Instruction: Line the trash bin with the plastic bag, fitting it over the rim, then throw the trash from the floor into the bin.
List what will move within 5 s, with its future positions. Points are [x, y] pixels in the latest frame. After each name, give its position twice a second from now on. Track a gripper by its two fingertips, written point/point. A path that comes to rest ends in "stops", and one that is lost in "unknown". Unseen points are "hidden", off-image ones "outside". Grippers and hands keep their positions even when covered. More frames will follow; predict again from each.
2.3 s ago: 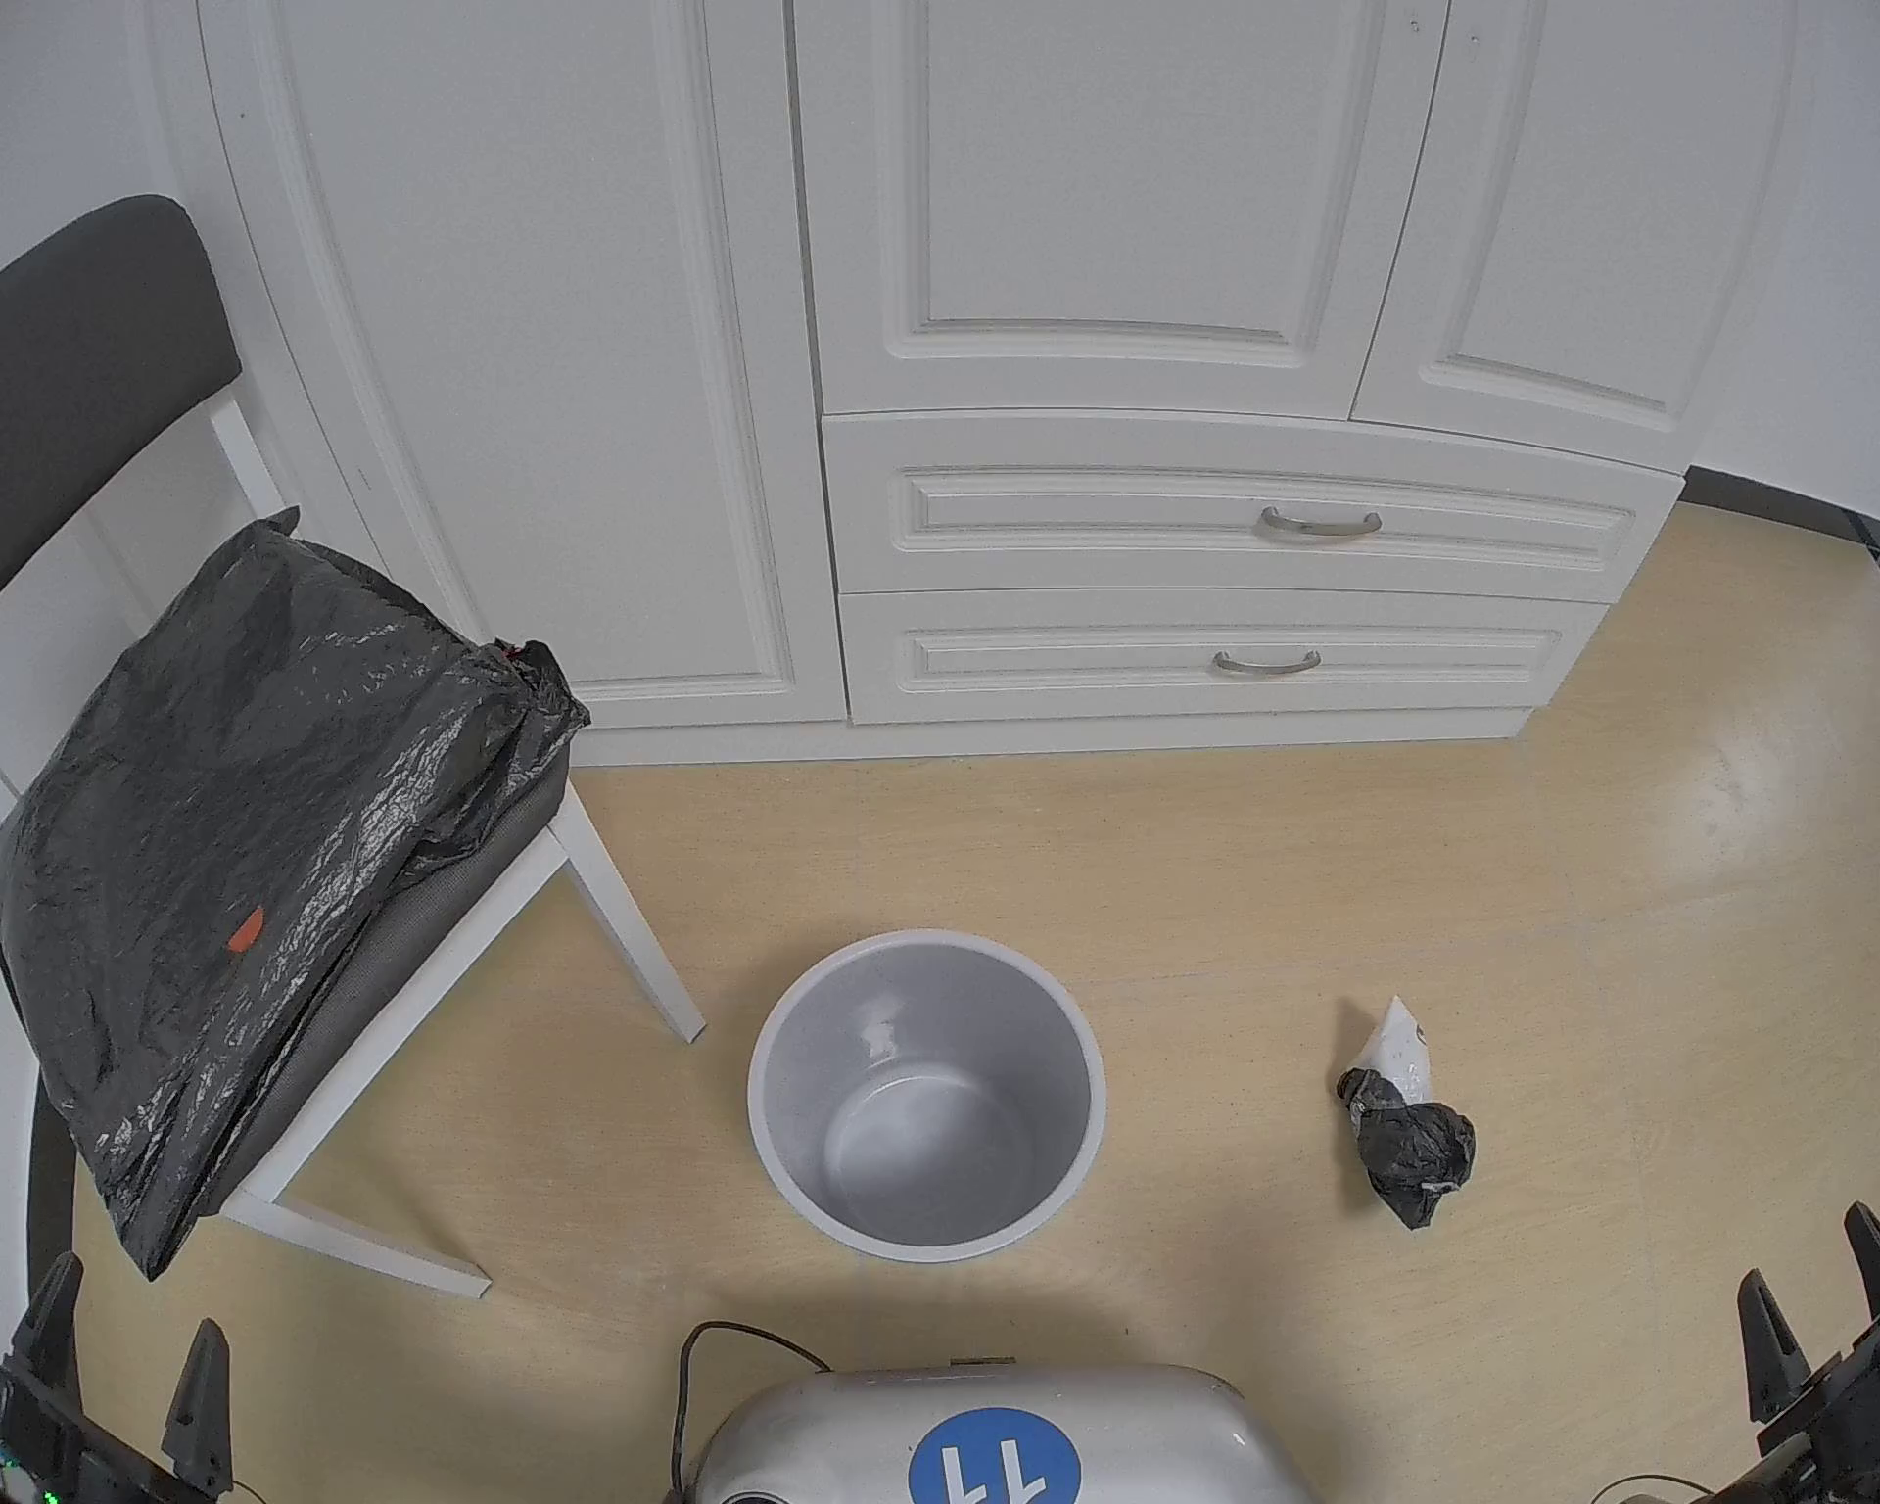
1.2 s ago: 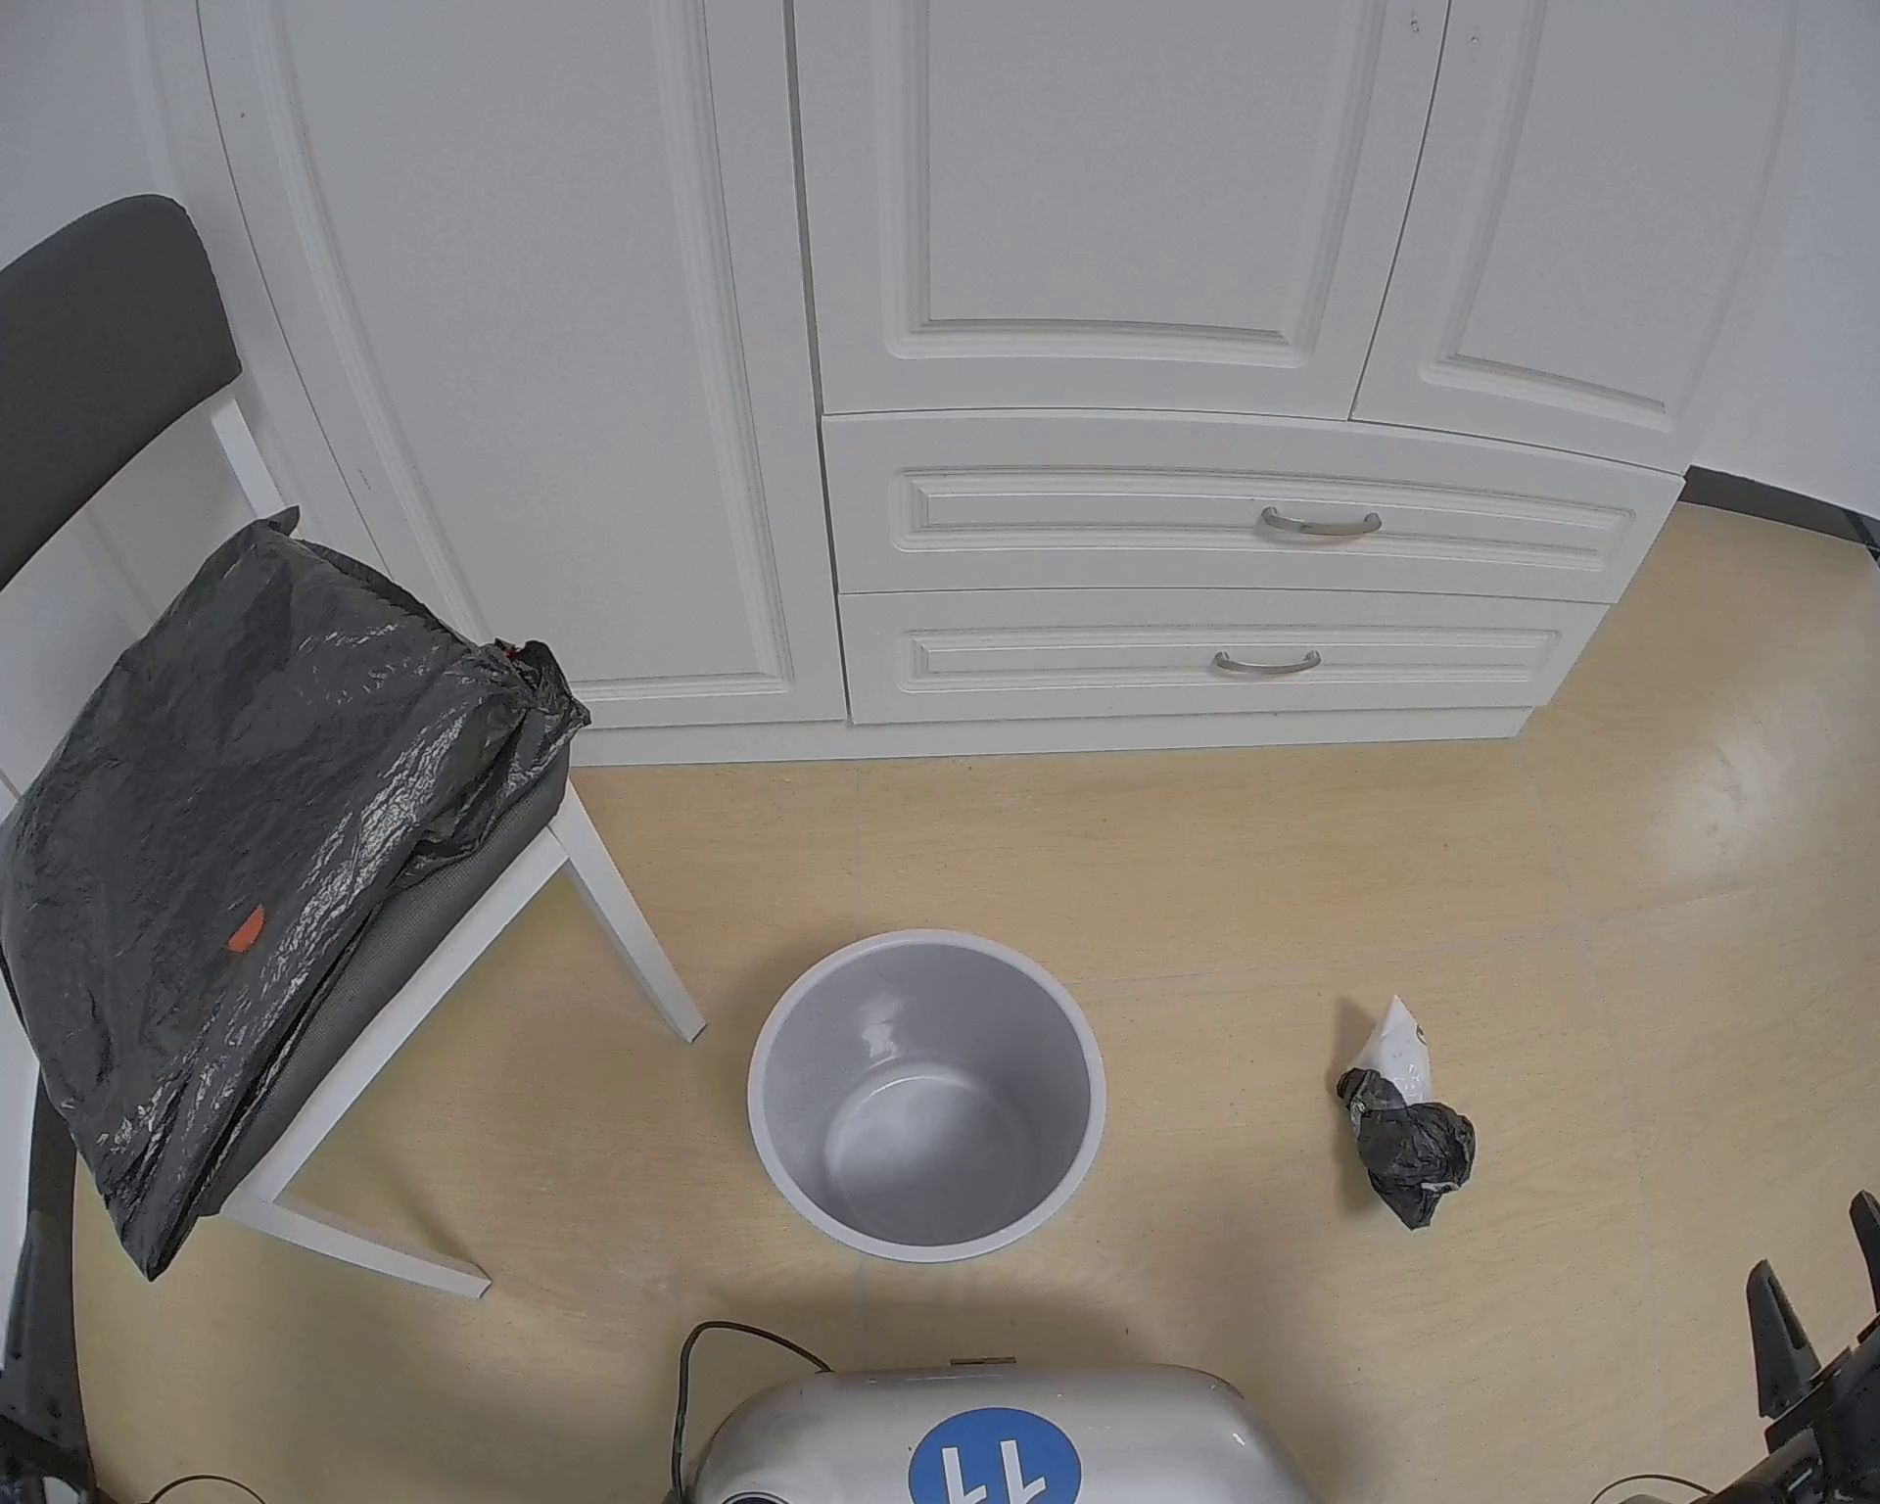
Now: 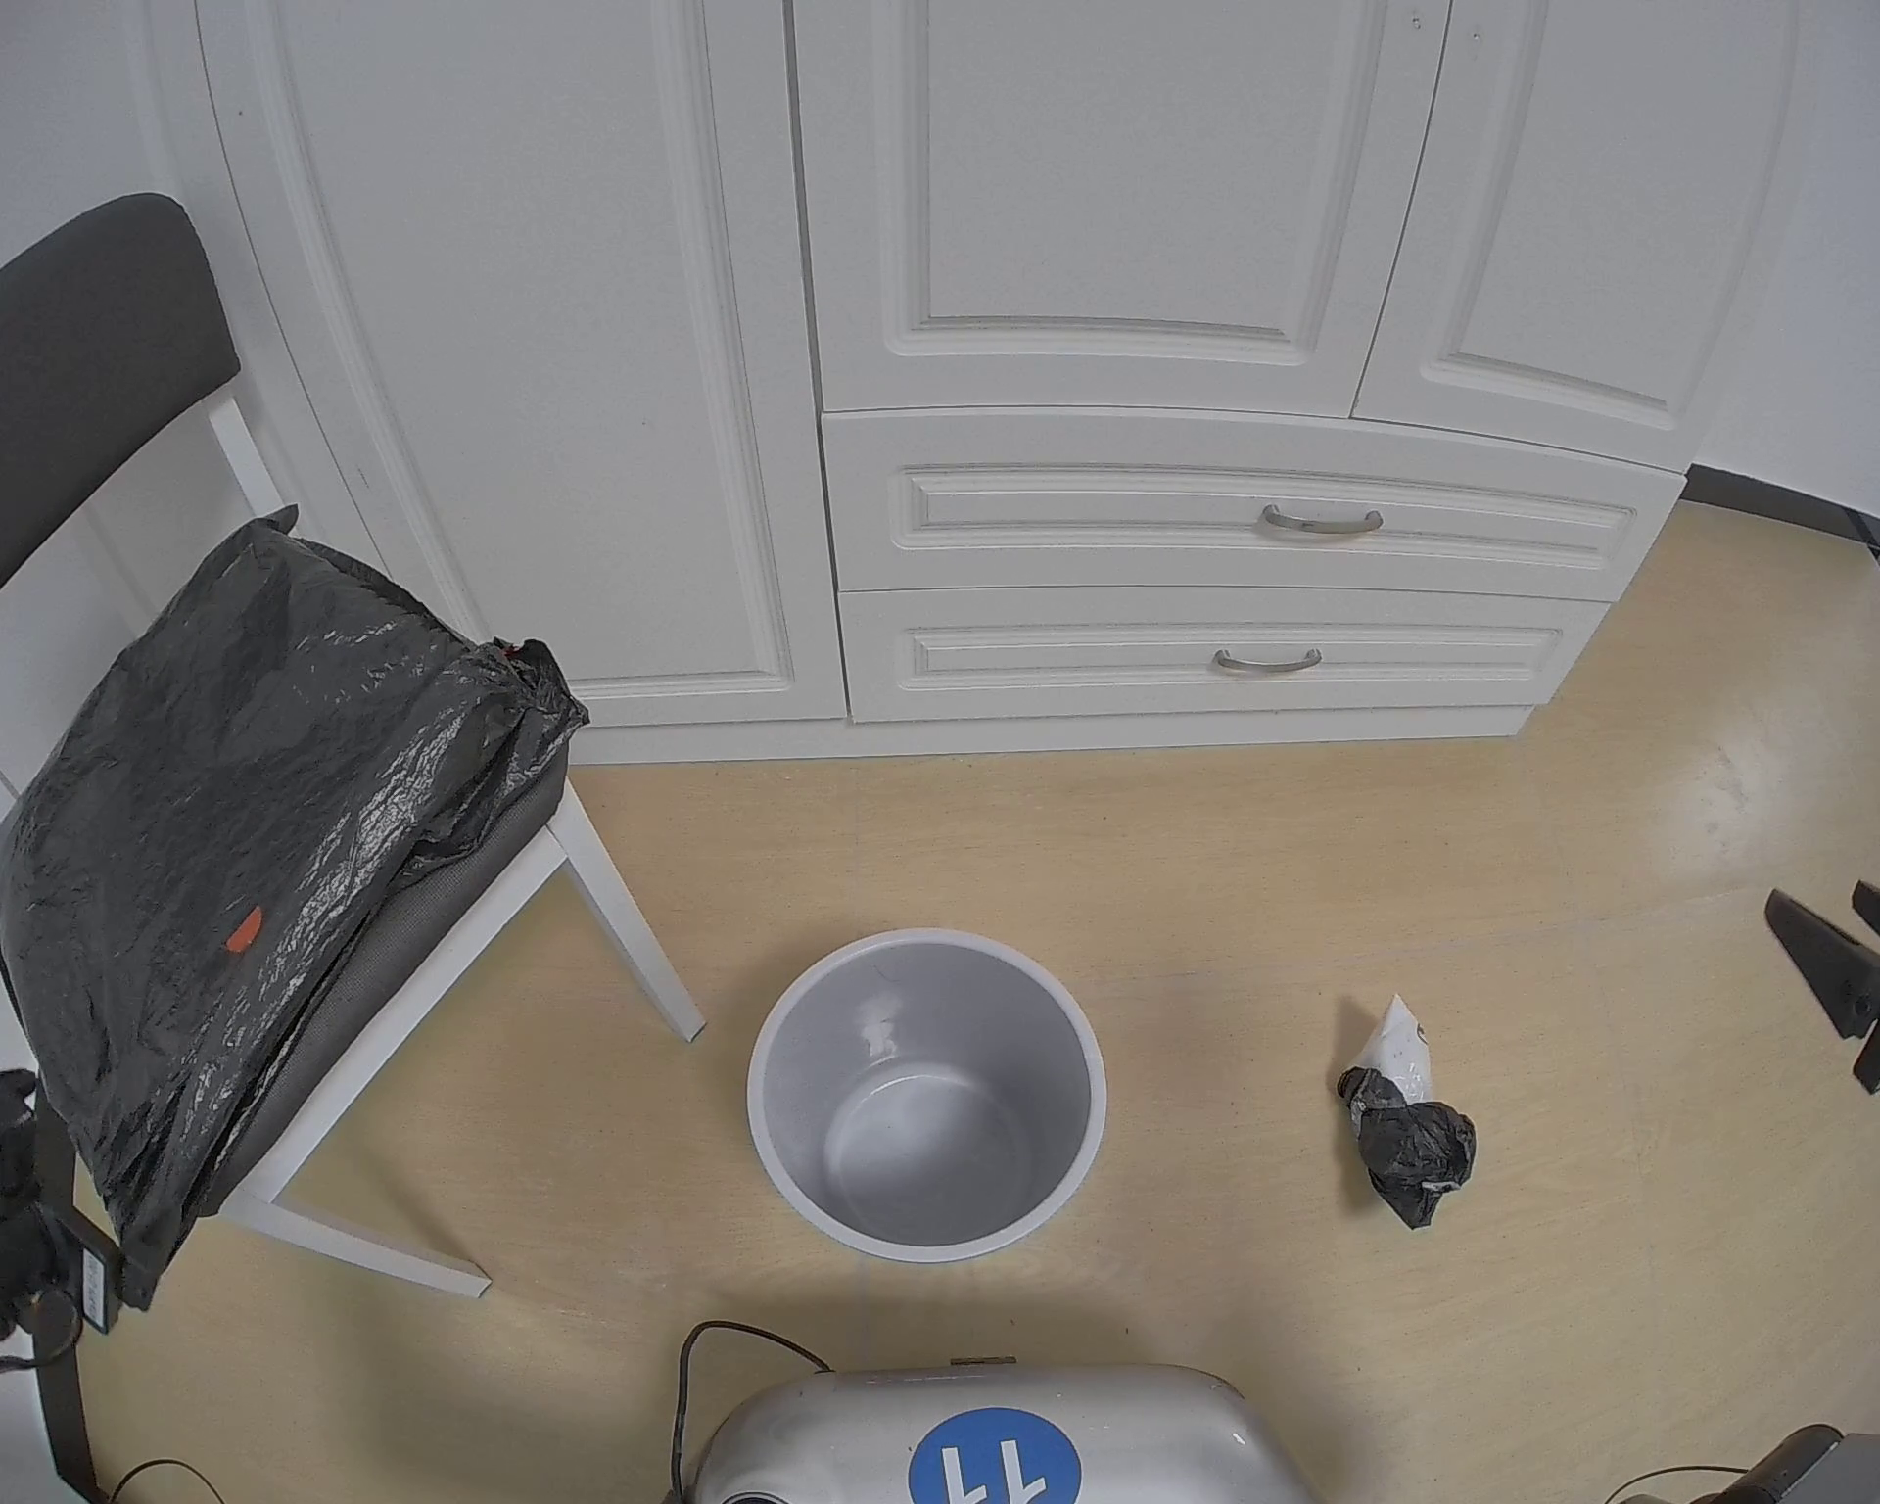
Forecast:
large black plastic bag: [258, 852] [255, 846] [252, 839] [250, 823] [248, 790] [247, 823] stops
robot's left gripper: [33, 1087]/[169, 1206] [33, 1117]/[169, 1229] [19, 1081]/[141, 1178] outside/[83, 1116] outside/[23, 988] [7, 997]/[123, 1063] [38, 1032]/[157, 1112] [46, 1047]/[168, 1132] [46, 1053]/[164, 1142] outside/[66, 1082] [20, 1040]/[133, 1122]
robot's right gripper: [1774, 904]/[1855, 895] [1728, 952]/[1815, 934] [1729, 944]/[1812, 935] [1733, 922]/[1814, 919] [1728, 911]/[1809, 912] [1716, 940]/[1799, 934] [1699, 971]/[1784, 957] stops

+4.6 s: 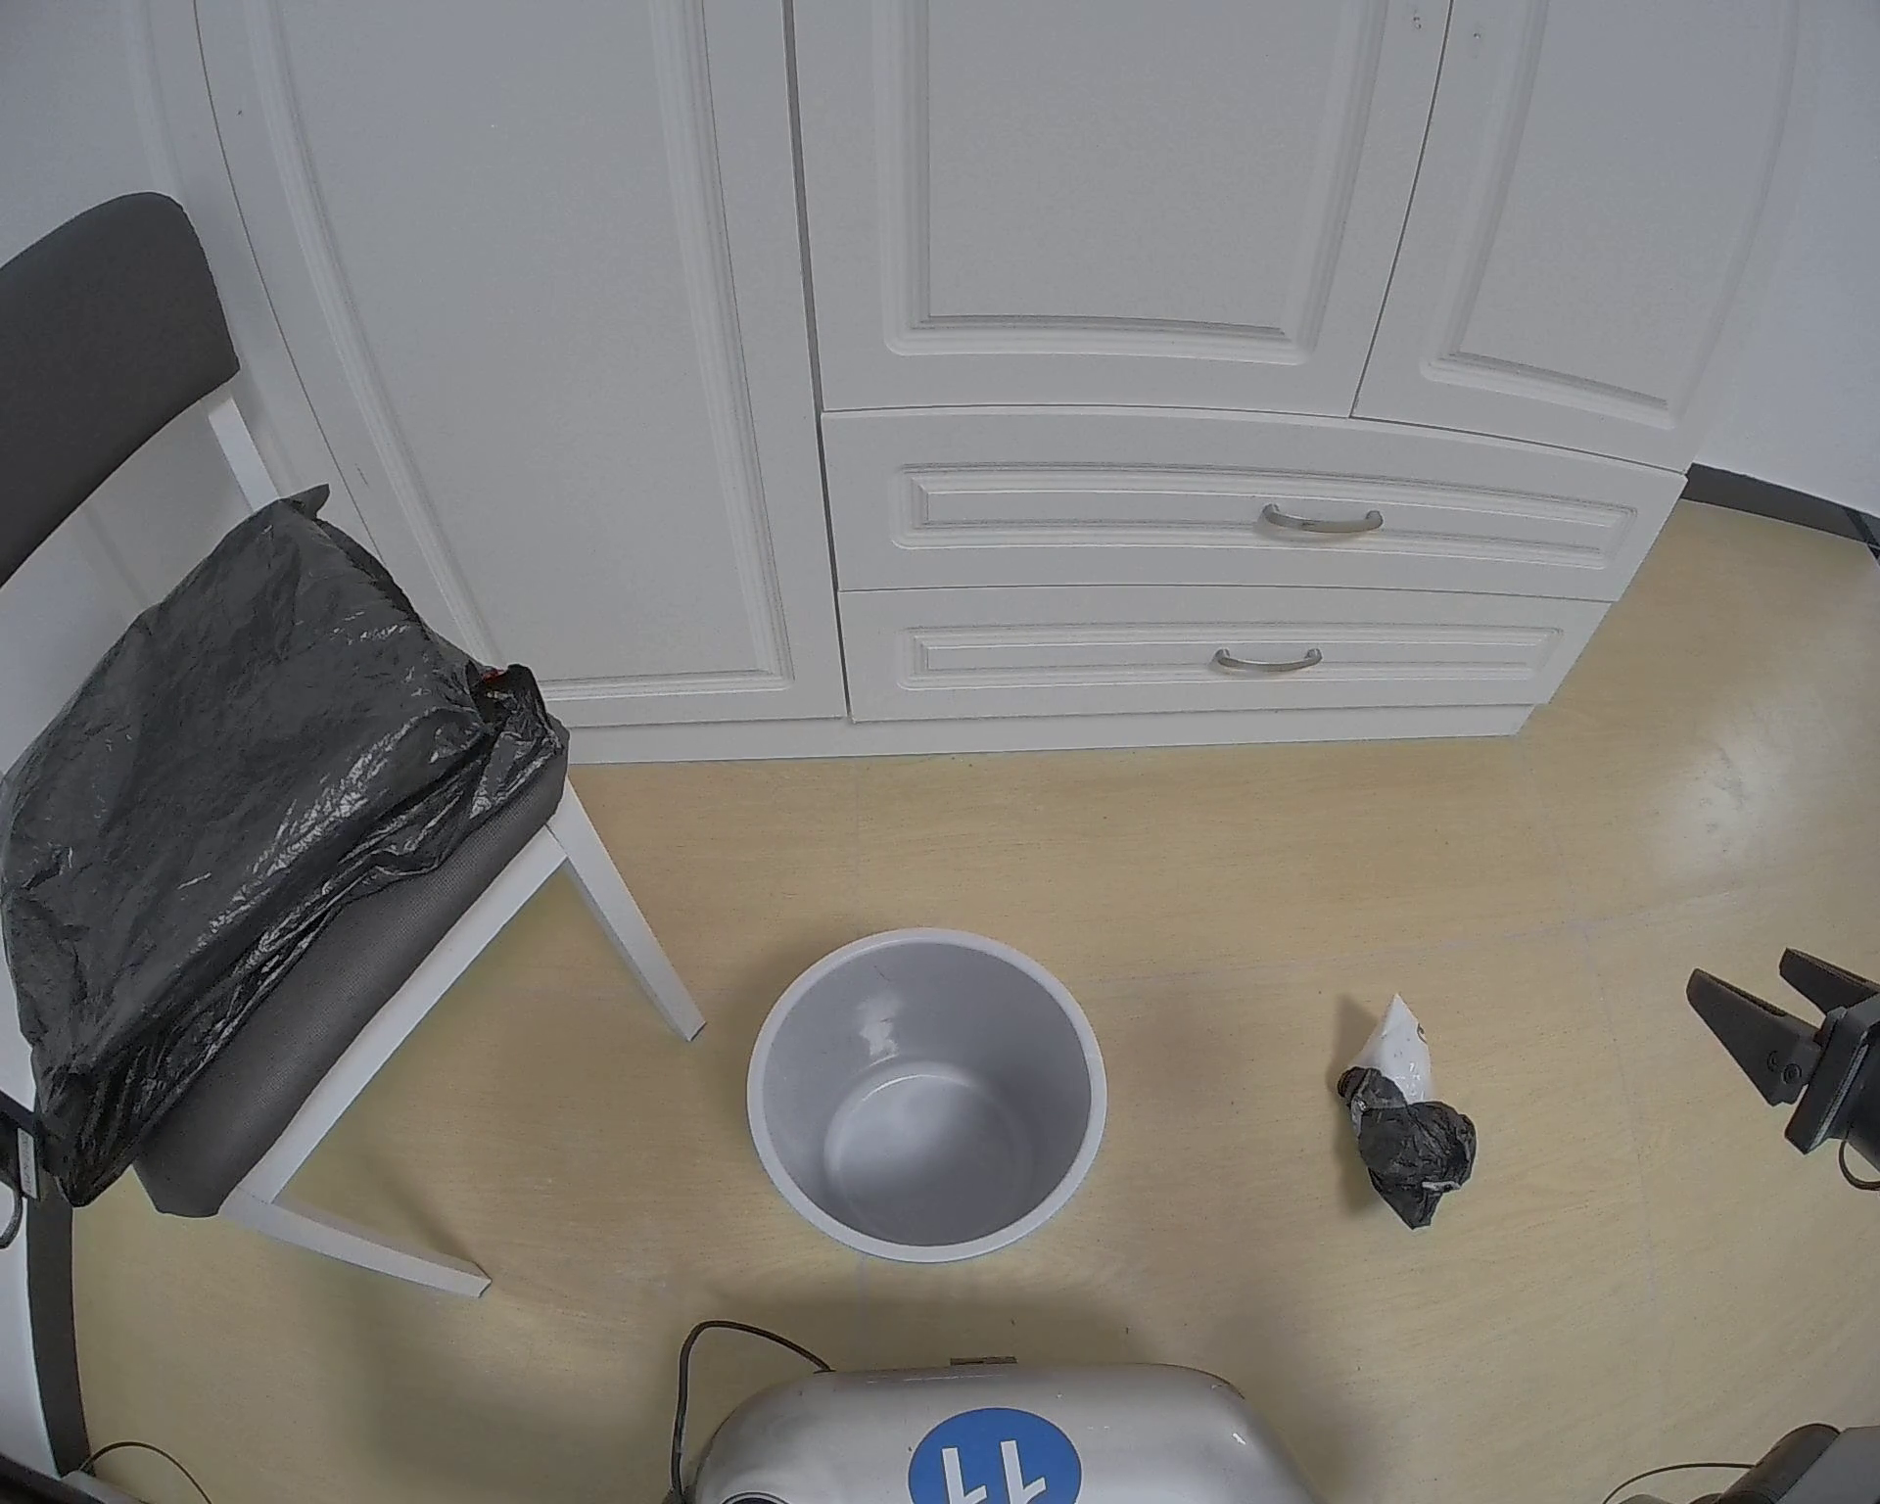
large black plastic bag: [238, 814] [241, 823] [238, 820] [228, 797] [229, 788] [233, 778] stops
robot's left gripper: outside/[73, 1090] [26, 1042]/[140, 1125] [6, 1005]/[118, 1085] outside/[107, 1072] outside/[81, 1031] [23, 970]/[133, 1012] outside/[93, 951] outside/[81, 932] outside/[90, 971] outside/[96, 994] [47, 957]/[53, 960]

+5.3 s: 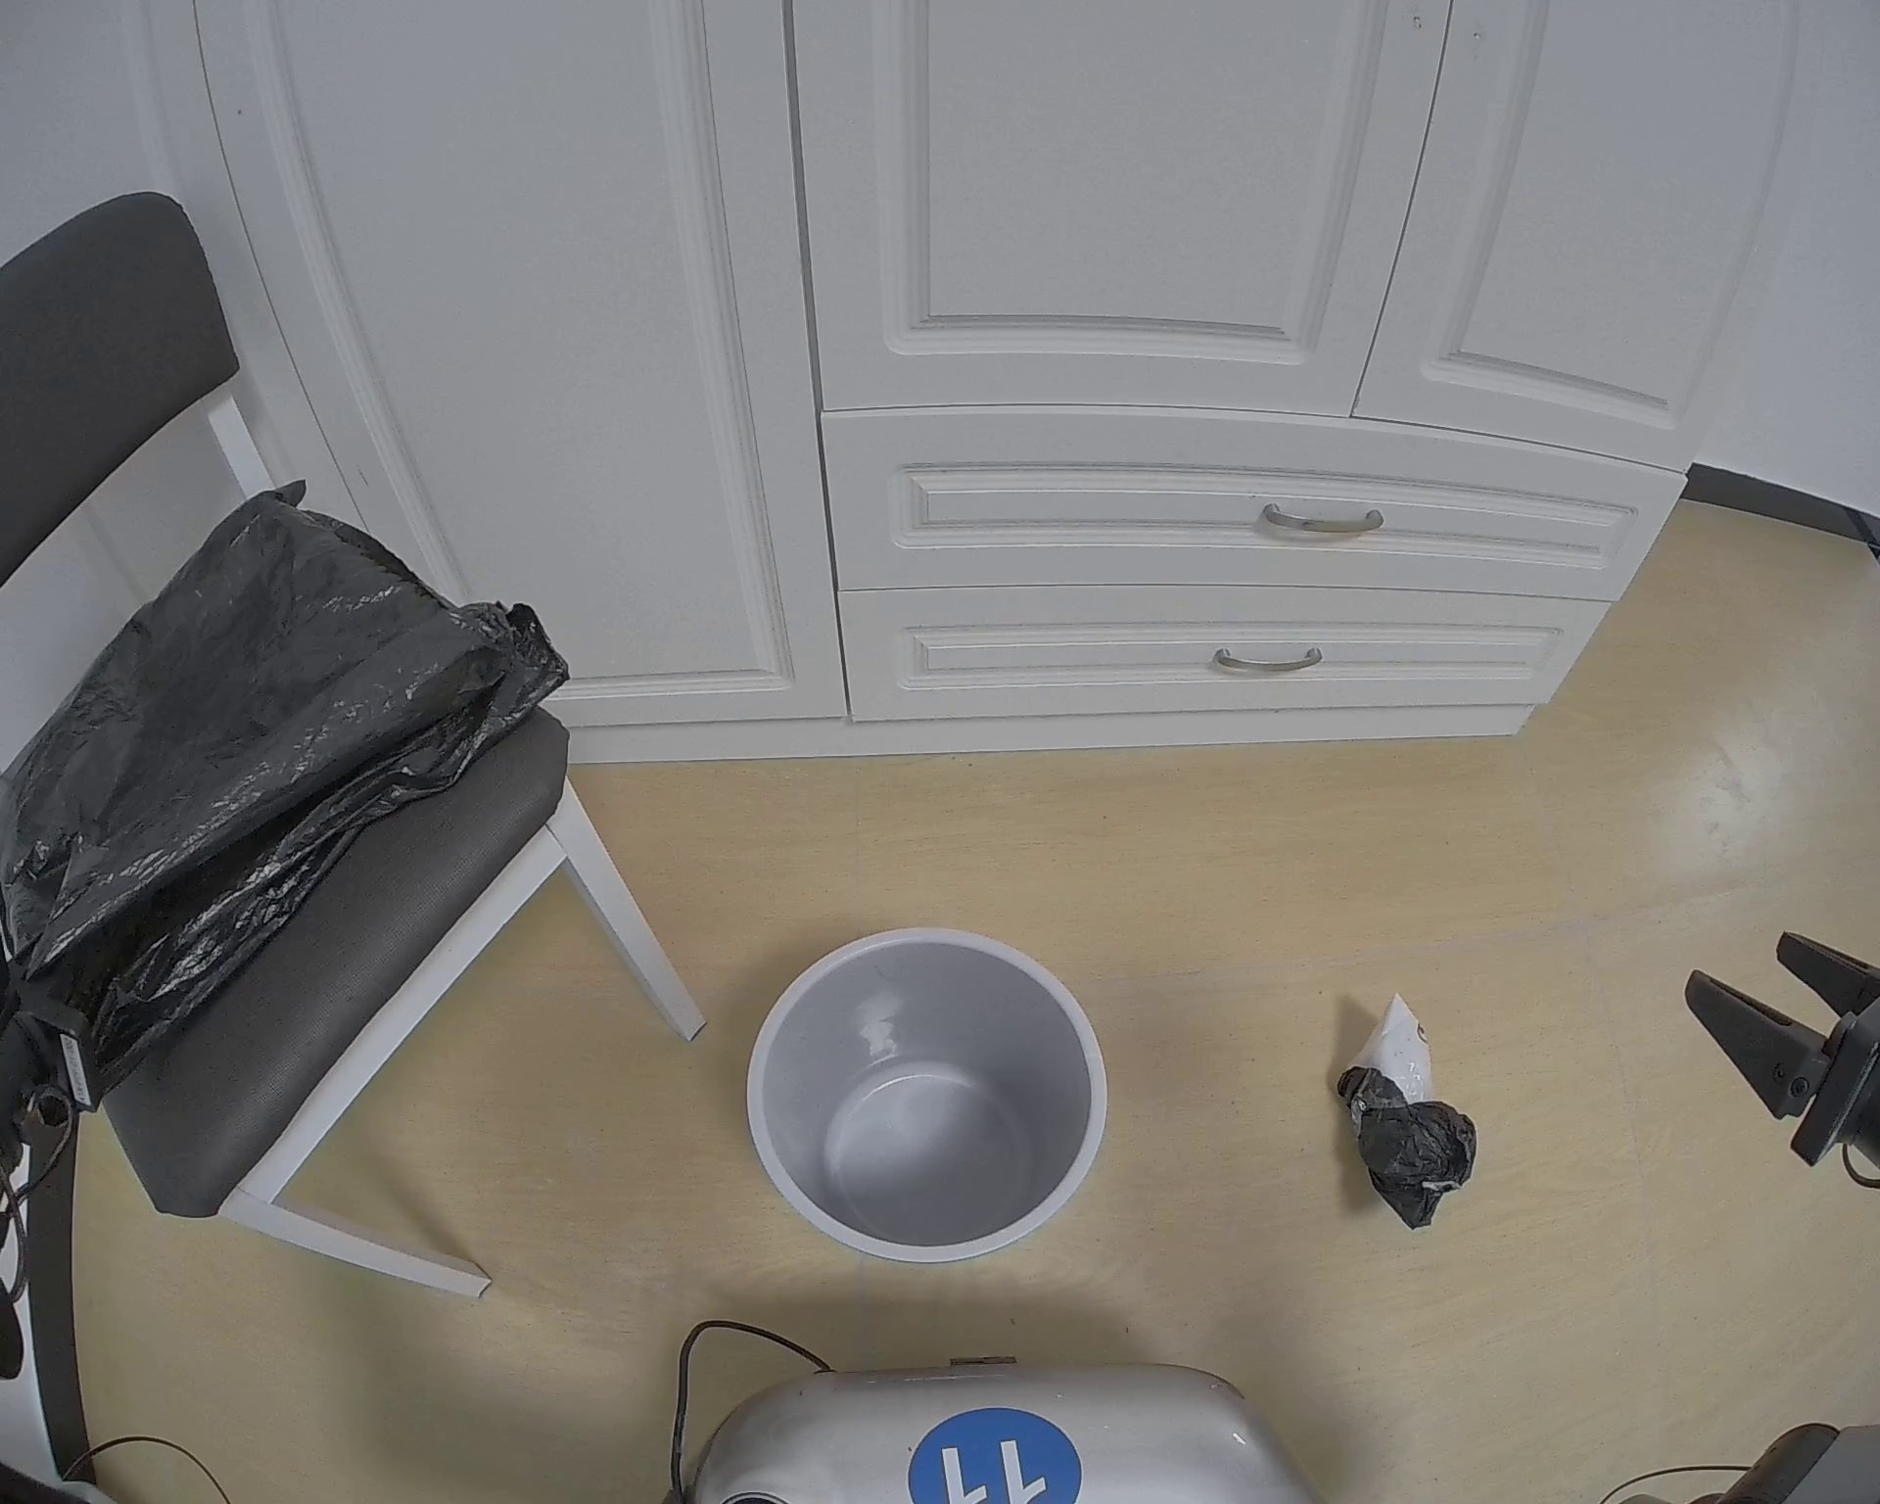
large black plastic bag: [238, 770] [317, 770] [379, 744] [433, 736] [491, 713] [551, 666] [611, 620] [610, 604] [593, 596] [617, 567] [637, 556]
robot's left gripper: [63, 935]/[70, 938] [110, 818]/[117, 819] [104, 608]/[110, 608] [219, 540]/[225, 538] [273, 235]/[280, 225] [390, 188]/[398, 177] [394, 182]/[402, 171] [379, 99]/[388, 85] [376, 87]/[385, 73] [366, 77]/[375, 64] [363, 78]/[372, 64]
robot's right gripper: [1698, 982]/[1783, 945] [1732, 962]/[1812, 921] [1738, 959]/[1817, 917] [1685, 928]/[1756, 895] [1254, 1062]/[1398, 1002] [970, 1346]/[1156, 1211] [773, 1177]/[987, 1134] [774, 931]/[978, 963] [789, 911]/[987, 948] [837, 850]/[1035, 891] [958, 819]/[1001, 829]

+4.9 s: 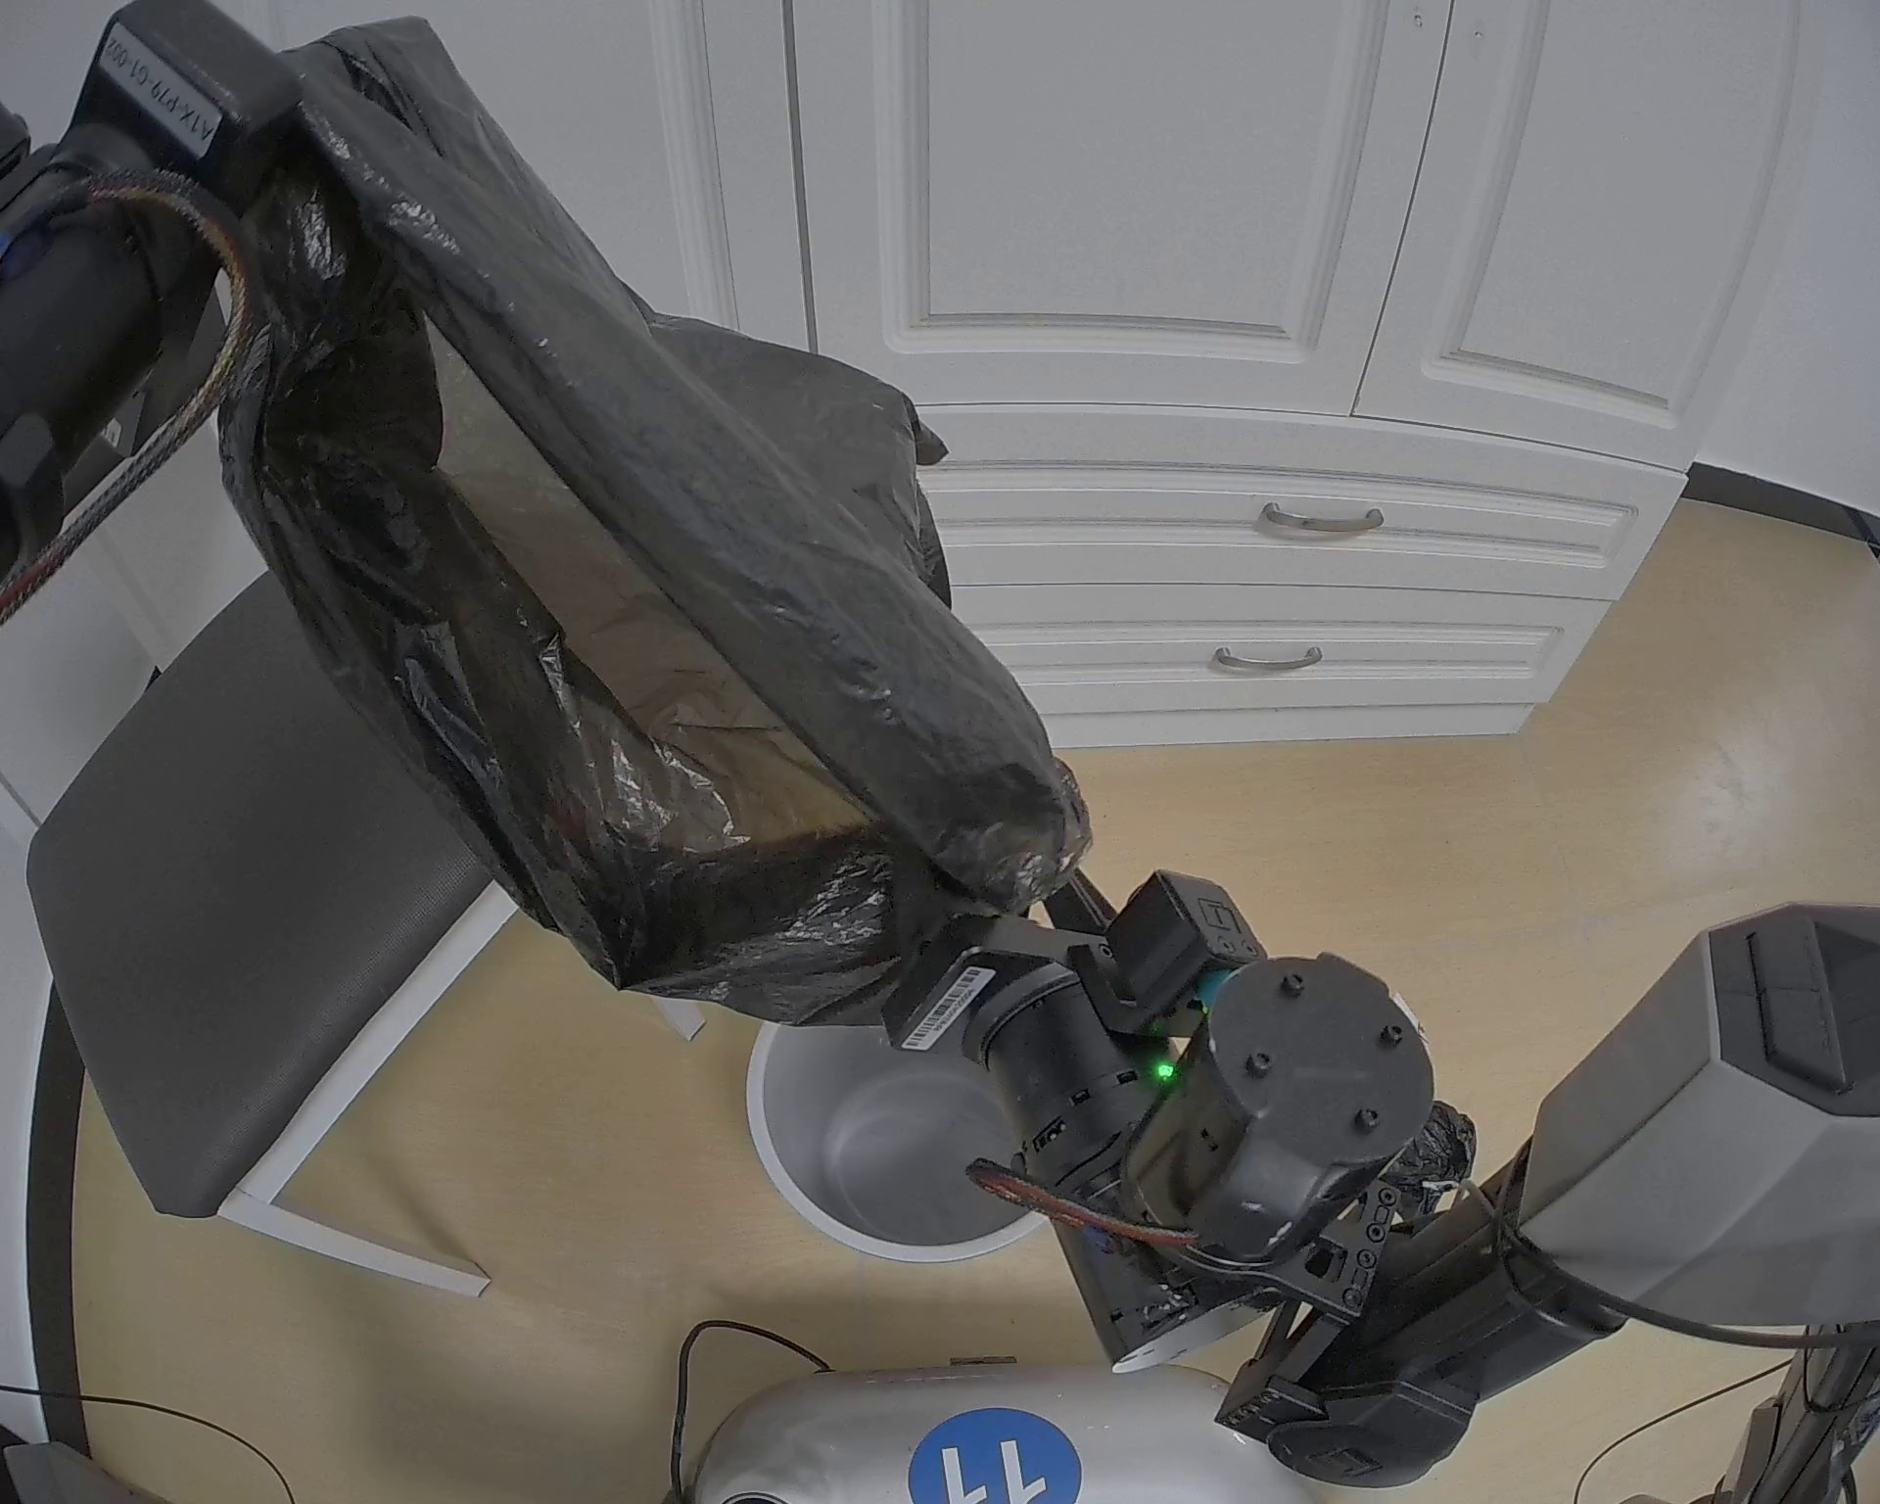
large black plastic bag: [626, 558] [681, 549] [902, 590] [1036, 711] [1118, 846] [1181, 940] [1120, 1011] [1052, 1081] [1049, 1087] [955, 1078] [925, 1075]
robot's left gripper: [362, 76]/[371, 62] [394, 117]/[404, 103] [603, 463]/[617, 461] [743, 744]/[757, 748] [840, 851]/[853, 856] [902, 958]/[915, 963] [875, 1007]/[887, 1013] [831, 1027]/[843, 1034] [860, 1037]/[870, 1042] [749, 1079]/[757, 1082] [707, 1058]/[723, 1065]
robot's right gripper: [913, 816]/[1031, 845] [1031, 771]/[1041, 774] [1245, 620]/[1255, 623] [1402, 575]/[1412, 578] [1459, 744]/[1468, 743] [1456, 795]/[1465, 793] [1356, 907]/[1366, 902] [1286, 987]/[1297, 982] [1237, 1012]/[1248, 1007] [1057, 995]/[1068, 993] [1001, 991]/[1024, 988]

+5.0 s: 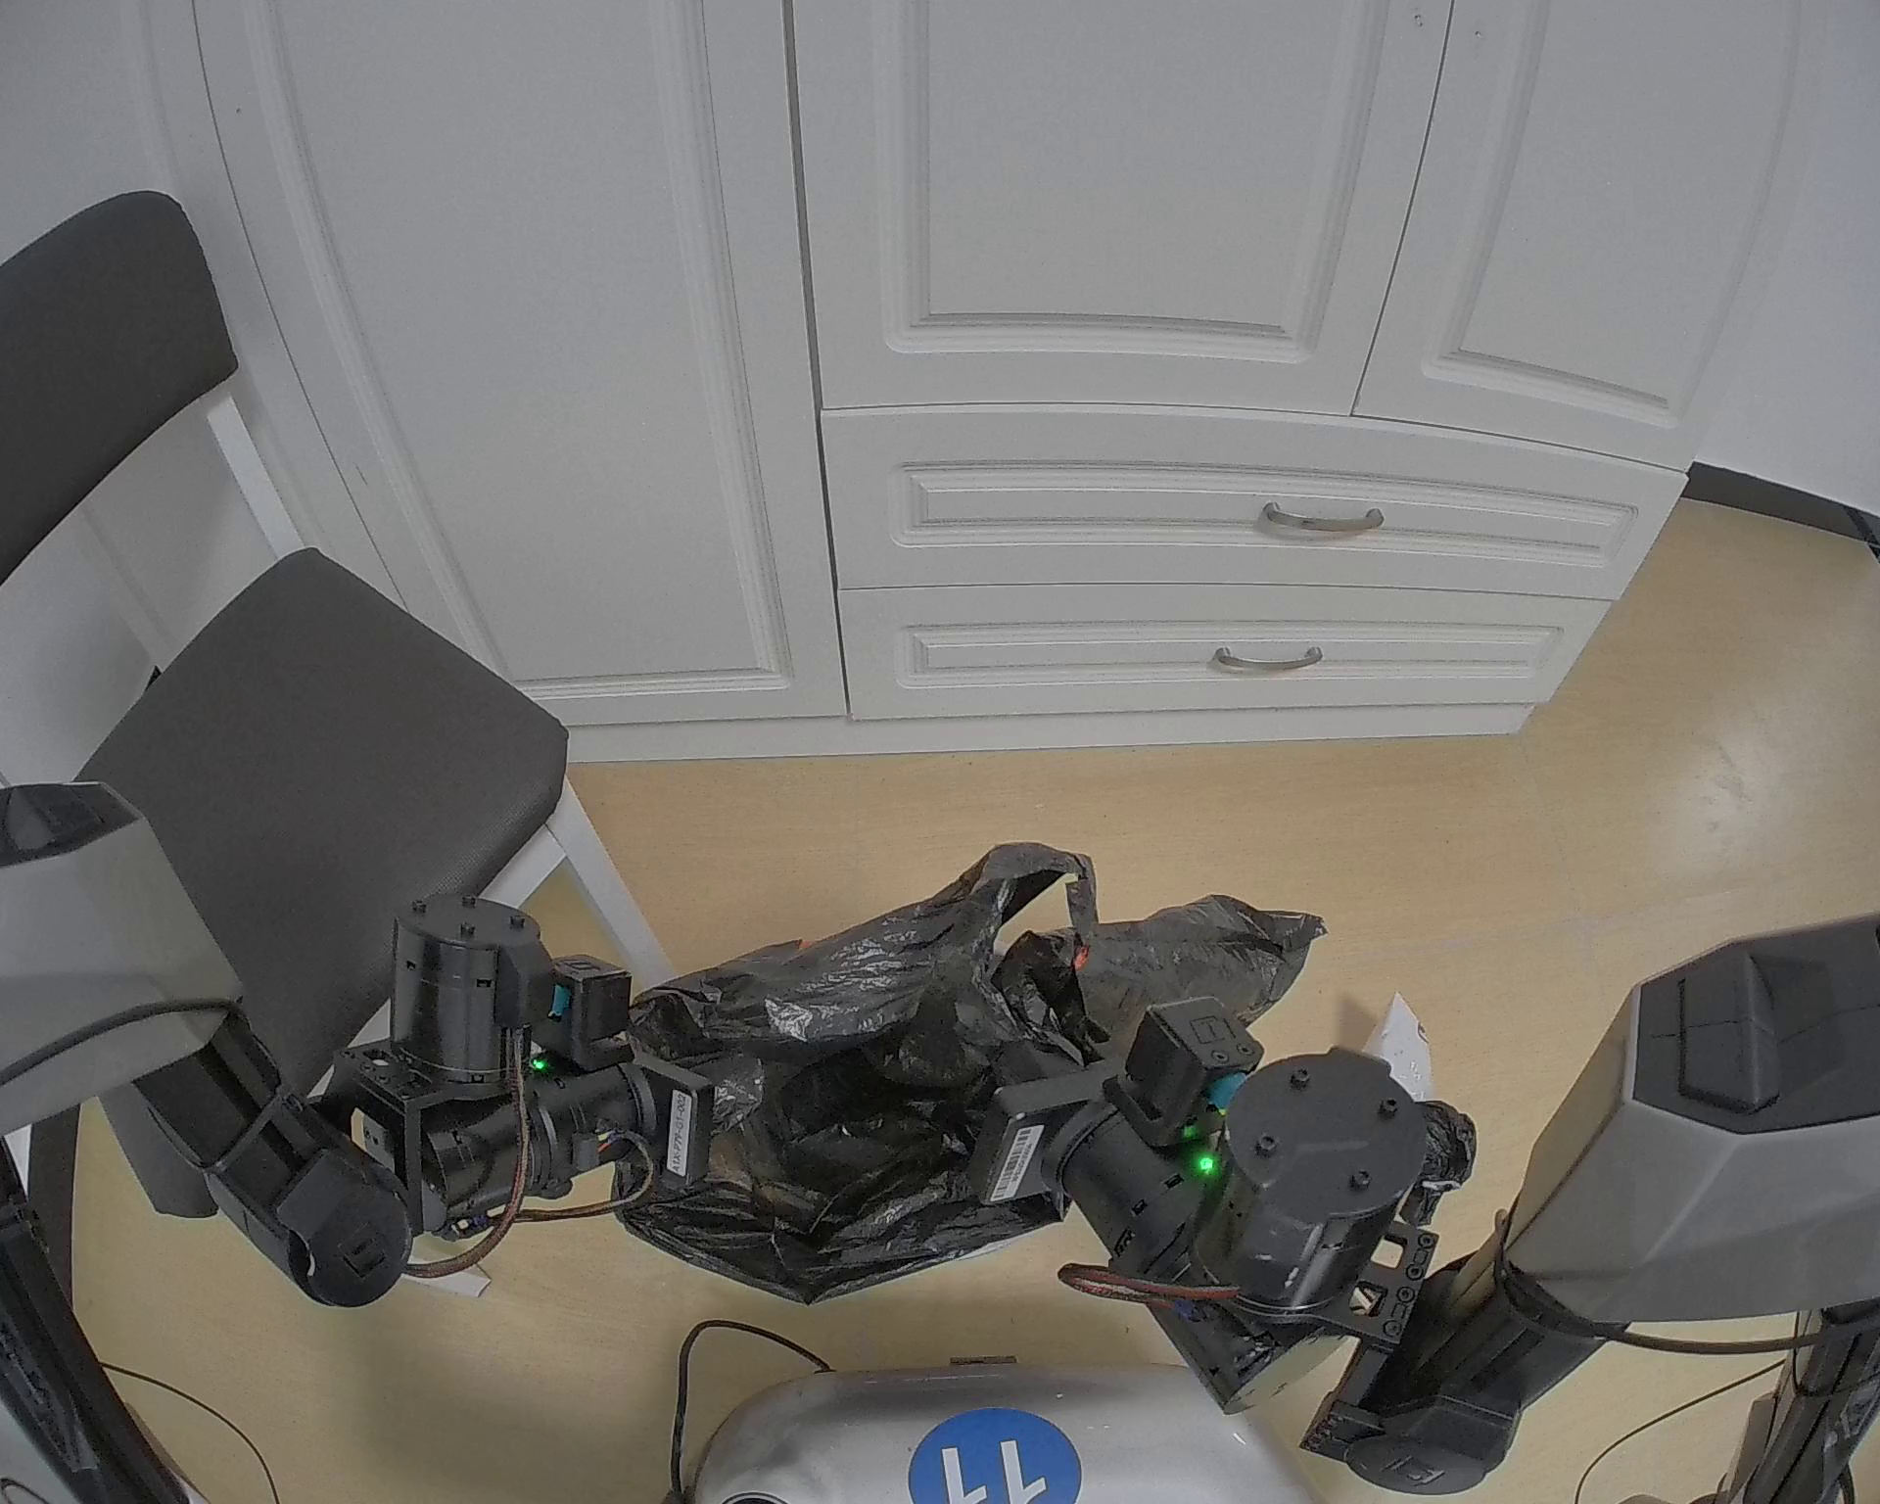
large black plastic bag: [925, 1075] [946, 1046] [946, 1099] [955, 1099] [955, 1099] [955, 1099] [956, 1099] [957, 1096] [955, 1090] [969, 1078] [981, 1081]
robot's left gripper: [707, 1058]/[723, 1065] [642, 1026]/[782, 1093] [621, 1023]/[757, 1082] [614, 1036]/[749, 1092] [614, 1052]/[739, 1102] [616, 1072]/[739, 1123] [620, 1066]/[744, 1118] [681, 1074]/[712, 1088] [716, 1060]/[723, 1062] [768, 1092]/[775, 1096] [792, 1141]/[878, 1204]
robot's right gripper: [1001, 991]/[1024, 988] [999, 941]/[1200, 895] [1109, 945]/[1289, 902] [1291, 1188]/[1426, 1064] [1313, 1225]/[1441, 1099] [1247, 1198]/[1383, 1081] [1196, 1198]/[1338, 1094] [1182, 1174]/[1328, 1079] [1086, 1085]/[1246, 1035] [962, 1036]/[1117, 1026] [887, 1016]/[1036, 1028]

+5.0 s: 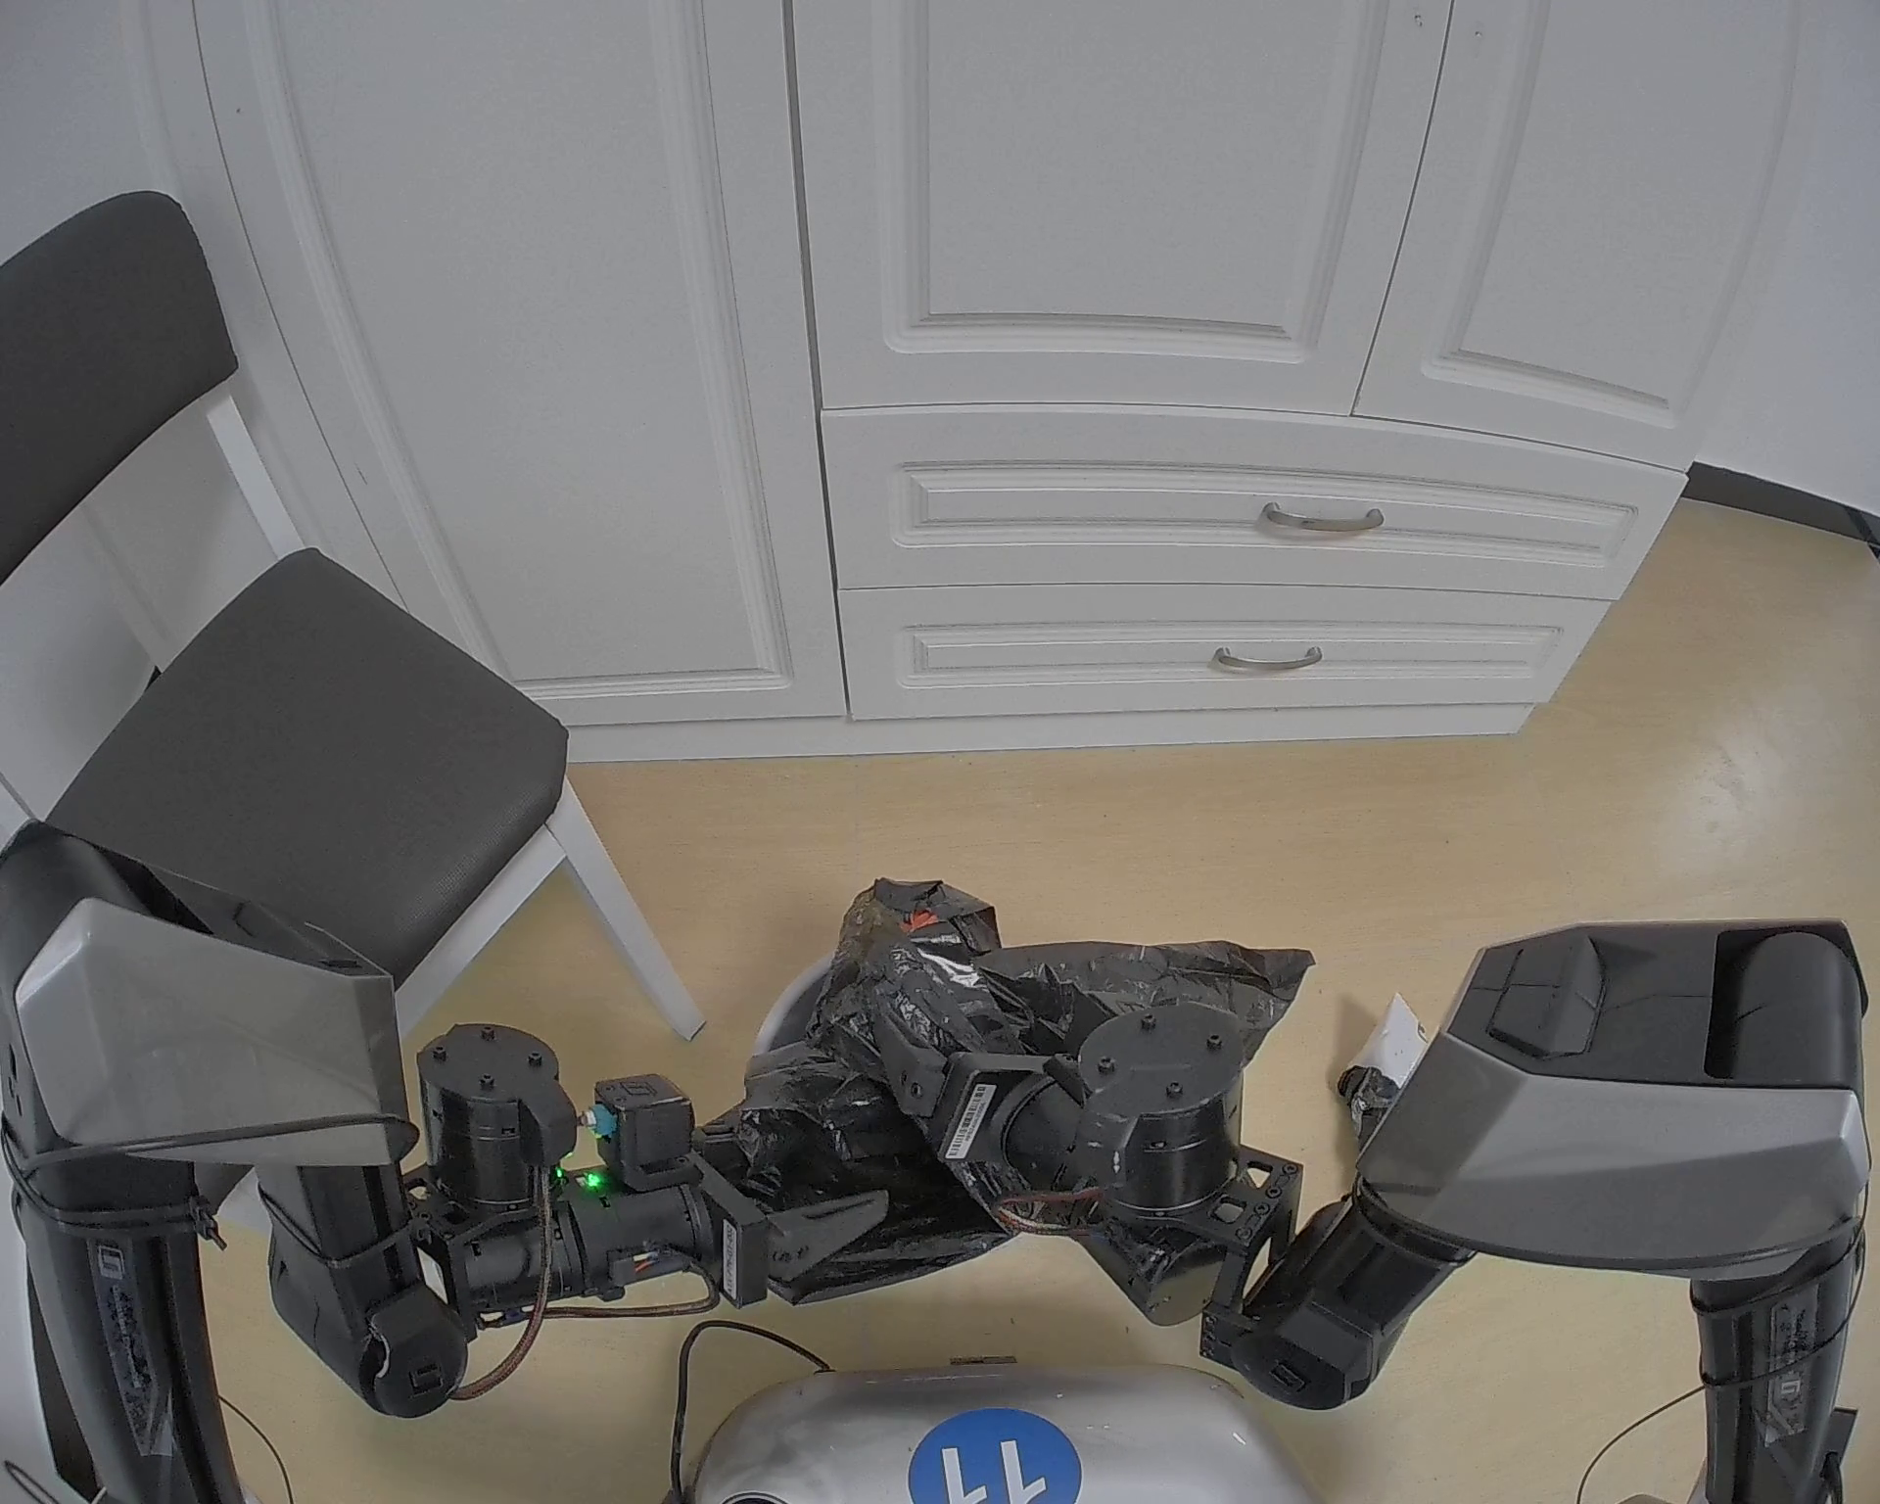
large black plastic bag: [981, 1081] [990, 1072] [999, 1063] [1006, 1056] [1011, 1051] [1009, 1046] [985, 1033] [964, 1023] [946, 1015] [928, 1008] [925, 1008]
robot's left gripper: [792, 1141]/[878, 1204] [821, 1162]/[928, 1238] [863, 1085]/[998, 1124] [889, 1105]/[1027, 1143] [904, 1099]/[1045, 1119] [967, 1110]/[1002, 1115] [932, 1103]/[940, 1105] [803, 1081]/[812, 1082] [779, 1004]/[787, 1005] [799, 1050]/[807, 1051] [799, 1051]/[807, 1053]
robot's right gripper: [887, 1016]/[1036, 1028] [891, 993]/[1034, 1031] [890, 942]/[1031, 1005] [892, 931]/[1032, 997] [893, 933]/[1034, 999] [894, 936]/[1035, 1001] [974, 891]/[1124, 942] [1112, 865]/[1262, 888] [1165, 869]/[1313, 884] [1209, 837]/[1241, 846] [1110, 938]/[1117, 940]

